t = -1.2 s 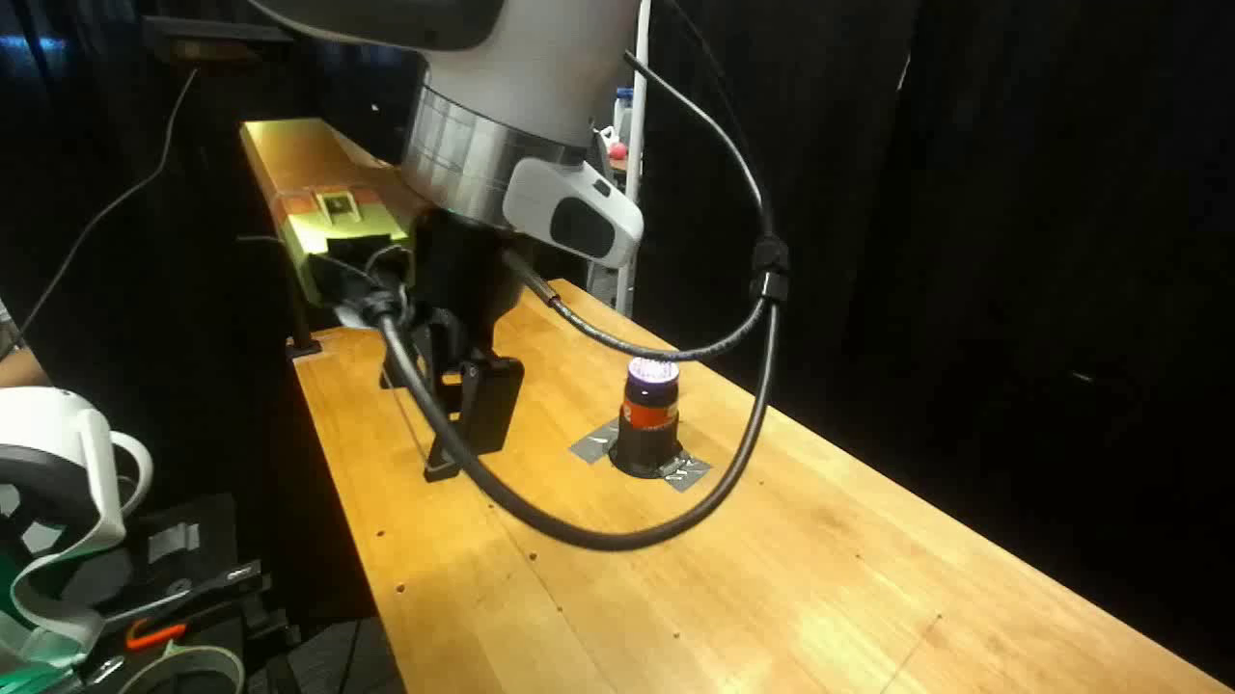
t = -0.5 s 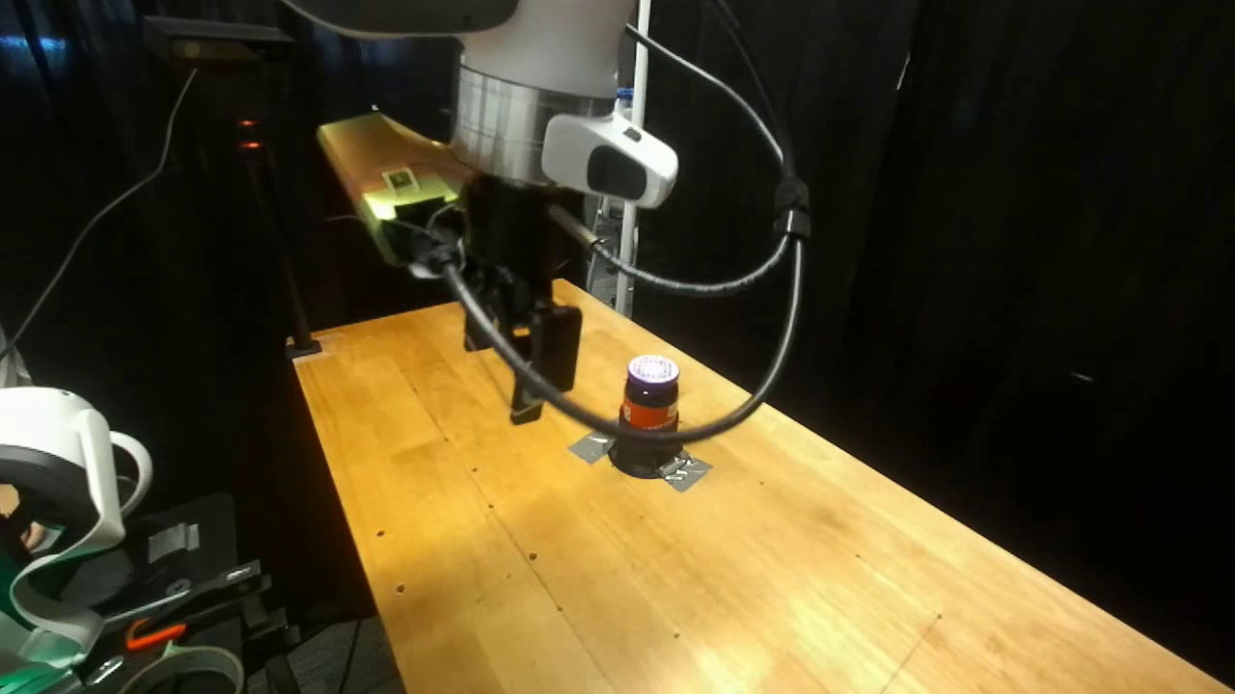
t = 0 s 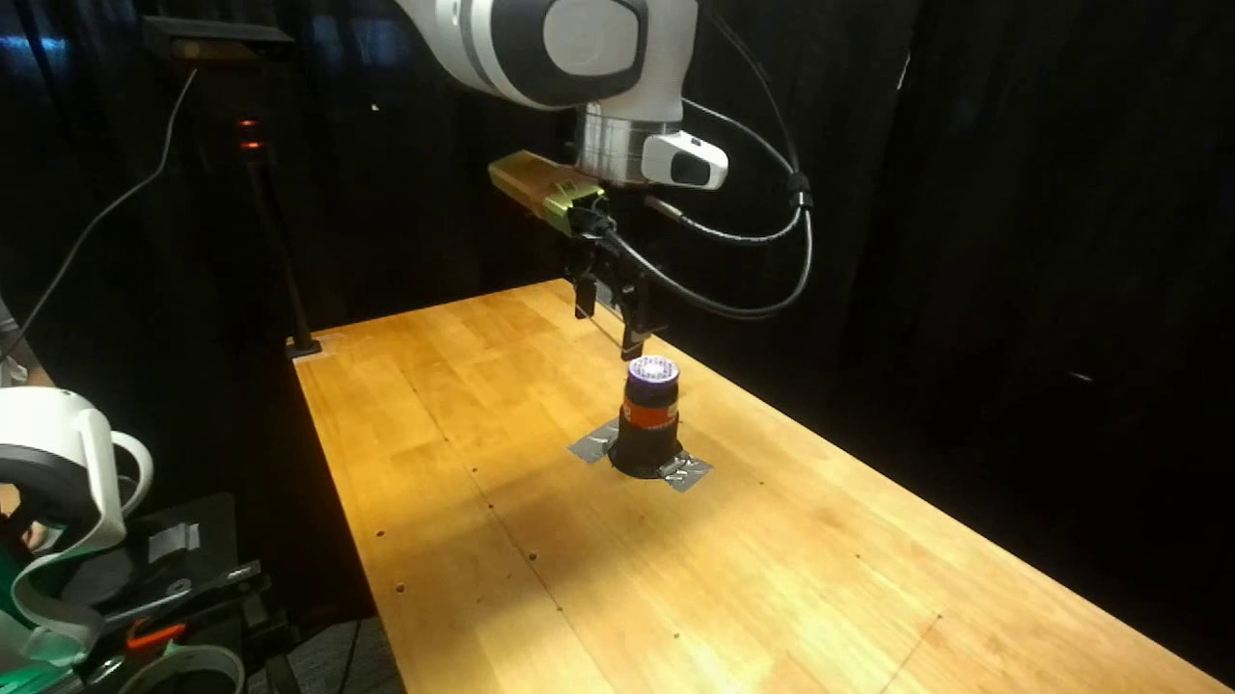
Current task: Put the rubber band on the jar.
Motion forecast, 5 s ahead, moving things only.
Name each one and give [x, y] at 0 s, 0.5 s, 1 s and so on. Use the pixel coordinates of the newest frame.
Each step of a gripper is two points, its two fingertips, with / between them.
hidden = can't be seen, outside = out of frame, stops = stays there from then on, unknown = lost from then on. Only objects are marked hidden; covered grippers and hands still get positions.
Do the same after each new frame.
thin rubber band: [606, 332] [633, 350] [655, 367] [664, 382] [664, 386] [661, 393] [670, 391] [656, 396] [642, 400] stops
gripper: [631, 358]/[586, 319] [659, 374]/[616, 340] [678, 386]/[637, 355] [681, 407]/[640, 374] [682, 406]/[641, 373] [679, 415]/[639, 382] [696, 413]/[656, 380] [674, 422]/[634, 388] [653, 430]/[615, 390] [637, 446]/[612, 413] [621, 423]/[617, 418]

